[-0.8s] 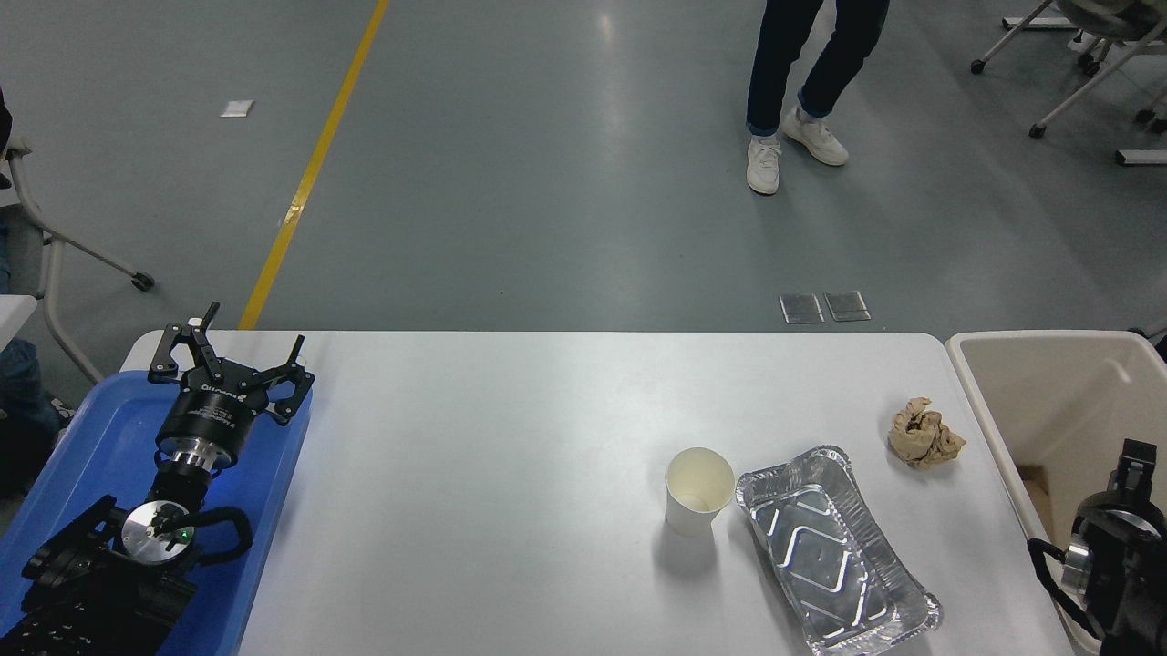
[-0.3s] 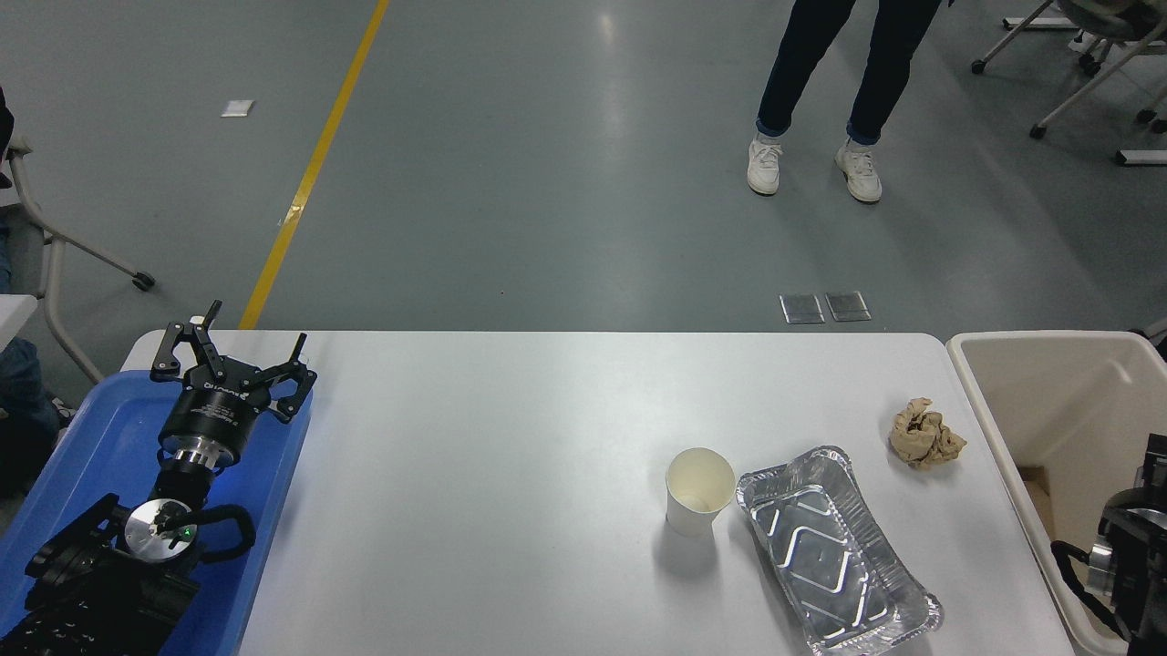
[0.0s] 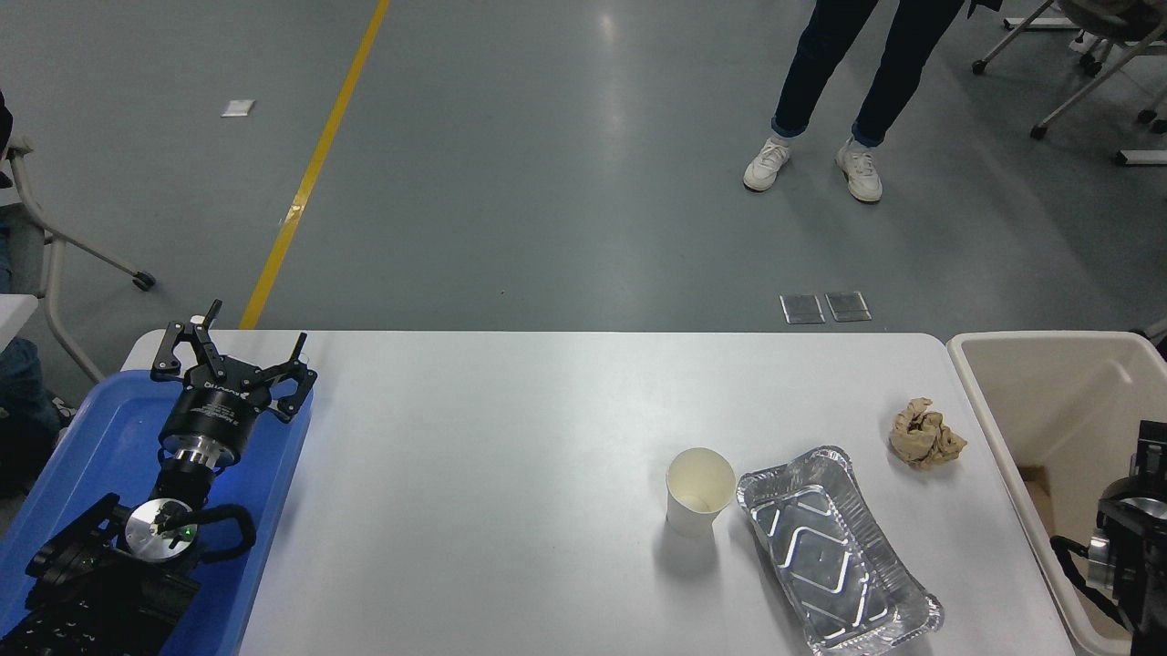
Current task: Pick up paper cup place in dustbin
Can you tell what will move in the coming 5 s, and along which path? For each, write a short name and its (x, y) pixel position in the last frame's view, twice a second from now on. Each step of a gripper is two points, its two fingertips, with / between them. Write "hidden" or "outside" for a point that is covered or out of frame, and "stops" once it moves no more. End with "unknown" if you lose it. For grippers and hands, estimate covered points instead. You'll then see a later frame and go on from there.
robot's right gripper: (1158, 442)/(1149, 512) (1152, 420)/(1151, 490) (1078, 358)/(1094, 426) (905, 314)/(963, 359) (816, 355)/(899, 374) (828, 405)/(927, 404) (822, 380)/(914, 383) (764, 405)/(845, 429) (724, 466)/(796, 487) (712, 493)/(736, 501) (721, 495)/(721, 495)

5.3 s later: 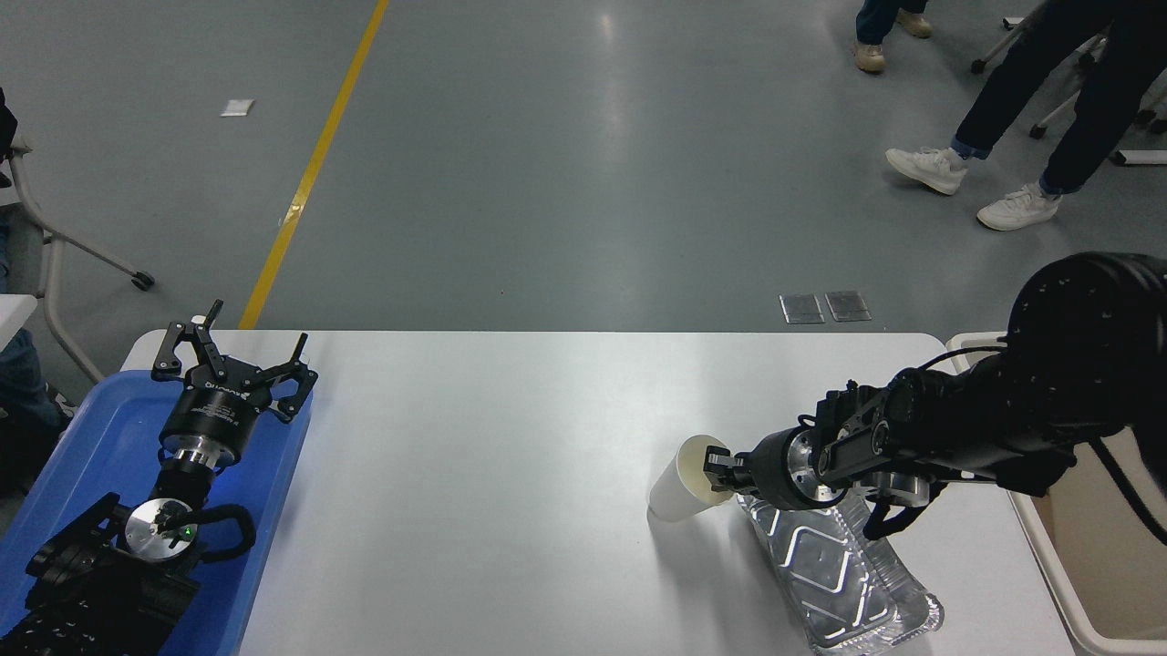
white paper cup: (689, 479) (721, 417) (774, 346) (844, 292) (968, 271) (1106, 318) (1145, 423) (1149, 497) hidden hidden hidden
robot's right gripper: (720, 486)/(720, 486) (743, 439)/(743, 439) (819, 340)/(819, 340) (879, 299)/(879, 299) (1032, 284)/(1032, 284) (1159, 341)/(1159, 341) outside (1158, 497)/outside (1158, 470)/outside (1043, 345)/(1092, 401) (839, 347)/(910, 366)

